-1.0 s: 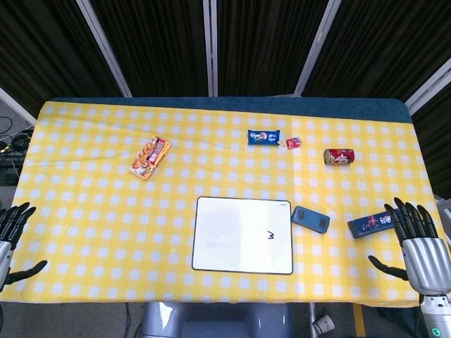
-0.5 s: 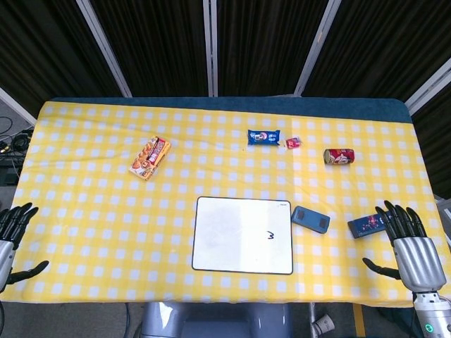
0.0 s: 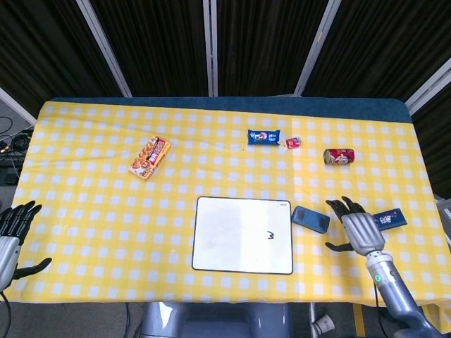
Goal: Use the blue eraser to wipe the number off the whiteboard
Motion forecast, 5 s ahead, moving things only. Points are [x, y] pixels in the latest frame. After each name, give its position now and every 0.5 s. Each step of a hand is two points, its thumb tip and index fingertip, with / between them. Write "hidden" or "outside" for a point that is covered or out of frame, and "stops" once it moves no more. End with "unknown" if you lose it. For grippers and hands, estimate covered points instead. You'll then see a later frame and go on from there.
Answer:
blue eraser: [311, 220] [311, 220] [311, 220] [307, 218] [280, 222] [273, 227] [271, 244] [276, 237] [278, 227] [270, 245] [269, 239]
right hand: [326, 244]/[327, 201] [310, 234]/[310, 197] [306, 231]/[306, 200] [302, 227]/[302, 203] [276, 234]/[273, 208] [269, 238]/[264, 214] [268, 254]/[261, 231] [272, 247]/[266, 224] [274, 238]/[269, 214] [267, 255]/[259, 232] [266, 249]/[259, 226]

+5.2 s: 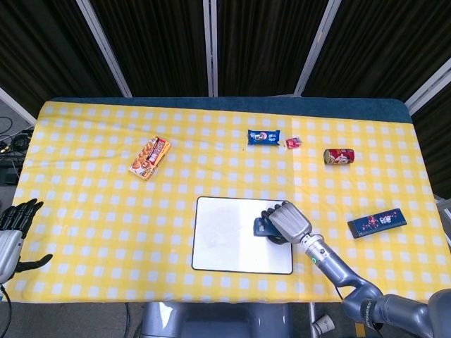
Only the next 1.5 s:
blue eraser: [272, 227] [284, 215] [306, 204] [307, 204]
right hand: [268, 237]/[262, 214] [279, 225]/[276, 202] [302, 217]/[299, 189] [311, 225]/[305, 182]

